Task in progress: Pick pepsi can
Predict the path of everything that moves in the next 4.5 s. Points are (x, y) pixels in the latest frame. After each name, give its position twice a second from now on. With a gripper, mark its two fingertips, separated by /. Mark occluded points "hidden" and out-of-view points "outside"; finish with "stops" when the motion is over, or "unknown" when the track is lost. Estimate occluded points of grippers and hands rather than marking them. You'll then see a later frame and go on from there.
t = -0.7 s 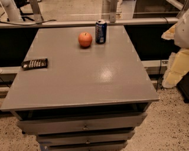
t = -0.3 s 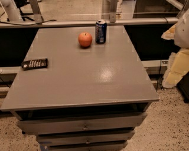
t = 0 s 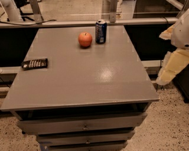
blue pepsi can: (101, 32) (101, 32) (101, 32) (101, 32) (101, 32) (101, 32) (101, 31) (102, 31) (104, 30) (104, 29)
robot gripper with yellow fingers: (159, 82)/(160, 36) (139, 69)/(151, 33) (123, 57)/(140, 30) (109, 47)/(128, 27) (98, 42)/(118, 24) (96, 41)/(114, 24) (97, 37)/(108, 26) (99, 34)/(104, 28) (100, 34)/(105, 28) (101, 34)/(106, 27)

